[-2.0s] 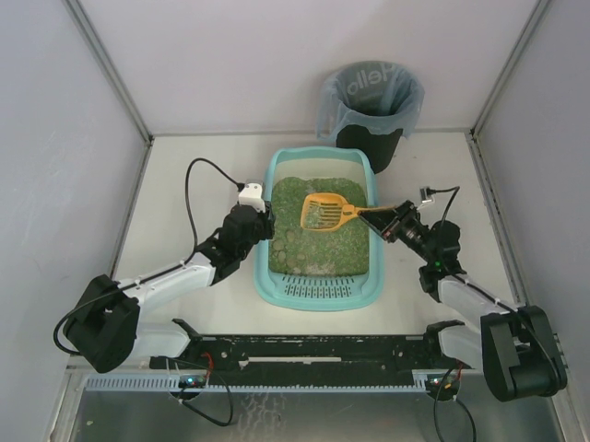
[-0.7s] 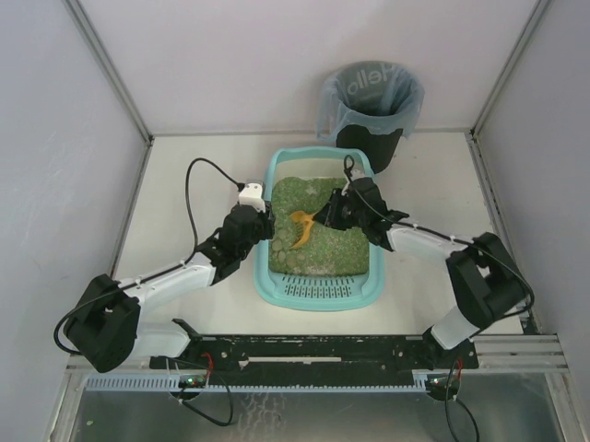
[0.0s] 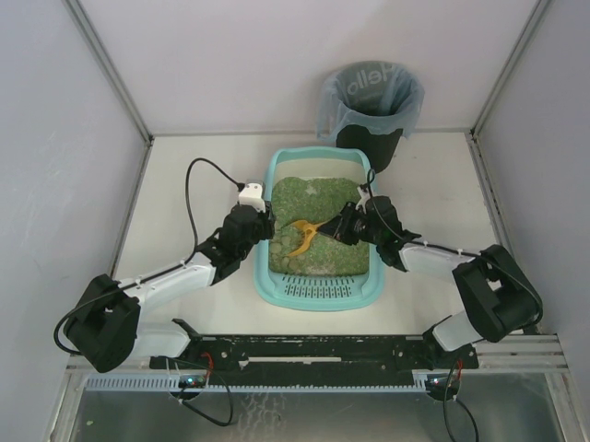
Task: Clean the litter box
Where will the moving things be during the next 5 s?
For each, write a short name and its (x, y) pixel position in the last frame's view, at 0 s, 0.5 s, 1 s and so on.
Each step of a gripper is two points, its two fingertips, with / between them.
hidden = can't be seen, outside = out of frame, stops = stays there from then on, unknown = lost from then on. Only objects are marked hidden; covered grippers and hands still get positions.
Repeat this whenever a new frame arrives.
orange slotted litter scoop: (308, 234) (310, 232) (324, 220) (338, 216) (336, 216) (326, 220) (314, 224) (302, 228) stops
robot's right gripper: (319, 229)/(321, 230) (325, 226)/(327, 227) (340, 218)/(342, 219) (366, 217)/(368, 218) (366, 216)/(366, 217) (337, 217)/(340, 217) (302, 224)/(305, 224) (305, 223)/(307, 224) (313, 219)/(315, 220) (331, 217)/(332, 218) (339, 216)/(341, 216)

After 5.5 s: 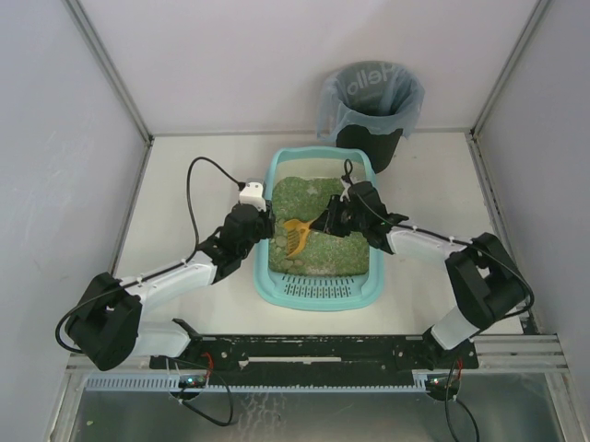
orange slotted litter scoop: (303, 233) (302, 233) (305, 239) (304, 239) (303, 234) (308, 227) (324, 223) (339, 215) (348, 210) (337, 216) (343, 212)
grey-green litter clump: (280, 241) (280, 240) (283, 244) (283, 243) (283, 239) (287, 230) (301, 225) (314, 216) (337, 209) (324, 210) (326, 208)
robot's right gripper: (311, 228)/(313, 228) (310, 223)/(311, 224) (317, 230)/(318, 231) (314, 227)/(315, 228) (311, 226)/(313, 227) (322, 219)/(324, 221) (342, 219)/(343, 220) (360, 215)/(360, 216) (371, 212)/(371, 213) stops

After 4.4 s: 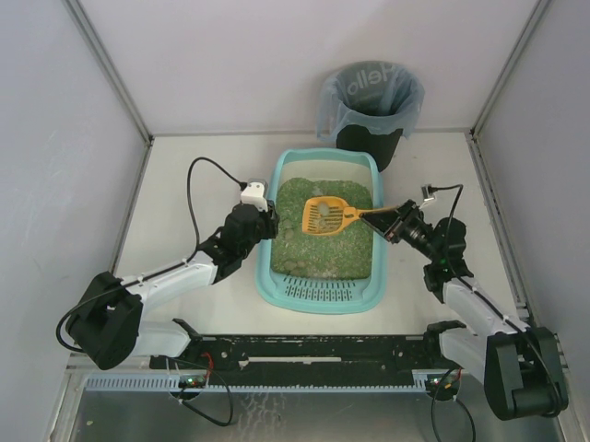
orange slotted litter scoop: (336, 215) (342, 213) (349, 204) (387, 125) (410, 68) (401, 64) (386, 76) (370, 119) (355, 196) (356, 213) (350, 215)
grey-green litter clump: (324, 209) (325, 209) (329, 200) (367, 119) (396, 67) hidden hidden hidden hidden hidden hidden
robot's left gripper: (269, 215)/(280, 217) (262, 212)/(282, 213) (226, 215)/(251, 208) (222, 218)/(249, 209) (222, 219)/(250, 210) (223, 219)/(251, 212) (225, 222)/(253, 215) (223, 216)/(252, 208) (220, 212)/(249, 203) (221, 215)/(250, 207) (221, 217)/(250, 209)
robot's right gripper: (363, 213)/(364, 214) (366, 214)/(367, 215) (374, 208)/(374, 209) (416, 130)/(417, 131) (433, 63)/(435, 65) (393, 60)/(397, 60) (392, 79)/(396, 77) (382, 128)/(385, 127) (367, 191)/(370, 191) (358, 206)/(362, 206) (343, 211)/(360, 209)

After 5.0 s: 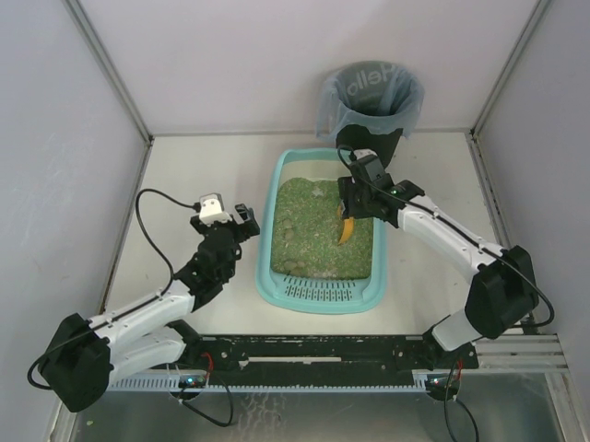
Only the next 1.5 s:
robot's left gripper: (221, 217)/(250, 209) (217, 217)/(247, 208) (197, 213)/(228, 201) (179, 230)/(210, 218)
robot's right gripper: (343, 211)/(360, 209) (355, 192)/(384, 188) (383, 206)/(416, 202) (409, 228)/(439, 231)

